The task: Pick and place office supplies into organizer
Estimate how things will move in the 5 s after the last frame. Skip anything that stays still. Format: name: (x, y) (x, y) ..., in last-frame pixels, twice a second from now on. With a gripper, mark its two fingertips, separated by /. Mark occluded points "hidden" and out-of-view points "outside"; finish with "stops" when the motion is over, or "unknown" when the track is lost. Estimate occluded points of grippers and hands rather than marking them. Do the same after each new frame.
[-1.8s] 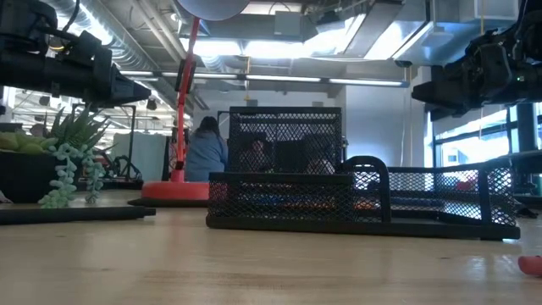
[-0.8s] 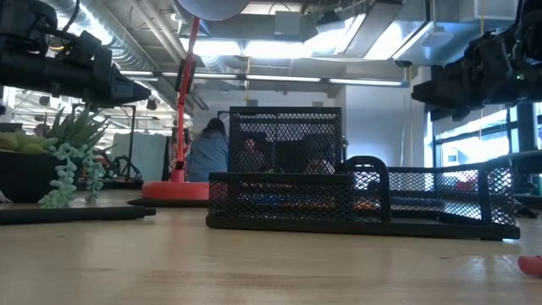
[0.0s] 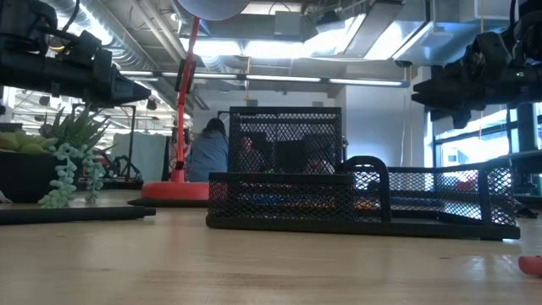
robot's right gripper: (412, 90)/(411, 98) (412, 89)/(411, 97) (406, 80)/(405, 88) (404, 100)/(408, 107) (477, 147)/(487, 147) (507, 188)/(517, 183) (495, 197)/(504, 192) (496, 197)/(506, 191) (504, 196)/(515, 190) (508, 206)/(518, 199) (508, 209)/(517, 202)

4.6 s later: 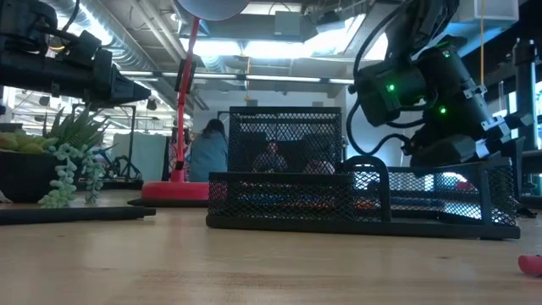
black binder clip: (521, 209) (521, 209) (521, 209) (506, 209) (504, 209) (503, 209) (502, 208) (493, 201) (474, 188) (423, 140) (352, 75)
robot's right gripper: (510, 208)/(520, 201) (506, 209)/(514, 202) (505, 209)/(513, 202) (509, 206)/(511, 204) (510, 205)/(511, 204) (510, 205)/(511, 204) (513, 204)/(514, 203) (501, 194)/(501, 194) (492, 193)/(493, 193) (409, 135)/(409, 135) (336, 64)/(336, 64)

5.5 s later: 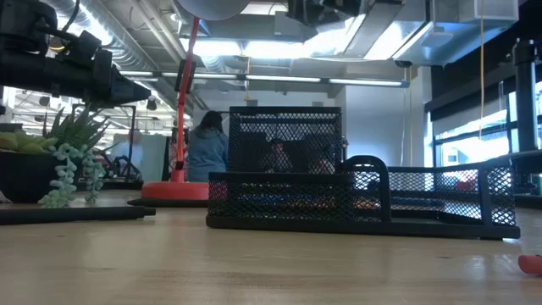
black binder clip: (303, 11) (281, 69) (290, 139) (295, 143) (300, 152) (305, 163) (307, 167) (307, 168) (298, 196) (294, 204) (292, 204)
robot's right gripper: outside (277, 51)/(277, 51) (284, 115)/(284, 116) (292, 123)/(292, 123) (301, 147)/(301, 147) (300, 149)/(300, 149) (301, 149)/(300, 149) (301, 149)/(301, 149) (302, 150)/(302, 150) (303, 148)/(302, 149) (331, 75)/(328, 79)

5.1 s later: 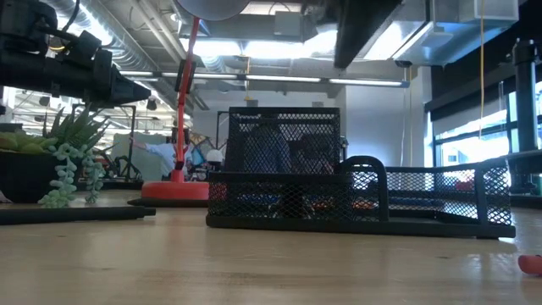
robot's right gripper: (343, 60)/(340, 65) (371, 43)/(372, 46) (389, 92)/(391, 92) (405, 165)/(408, 164) (410, 177)/(415, 176) (403, 177)/(413, 176) (405, 177)/(414, 176) (405, 177)/(414, 176) (410, 186)/(417, 185) (412, 206)/(420, 203) (414, 208)/(420, 205)

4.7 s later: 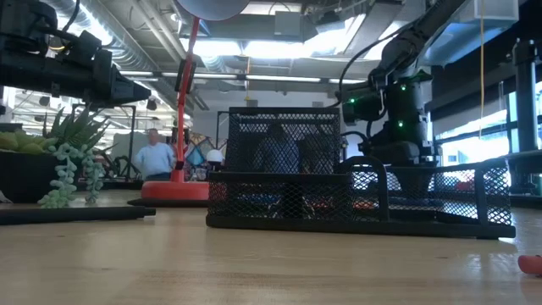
blue pen: (412, 202) (412, 202) (412, 202) (412, 202) (412, 202) (412, 202) (412, 202) (411, 202) (409, 202) (406, 201) (394, 177)
robot's right gripper: (413, 207)/(420, 204) (414, 207)/(418, 205) (414, 206)/(416, 205) (405, 177)/(406, 177) (396, 157)/(397, 156) (400, 161)/(403, 159) (401, 198)/(409, 195) (410, 213)/(419, 211) (405, 212)/(410, 210) (403, 210)/(406, 209) (384, 182)/(386, 181)

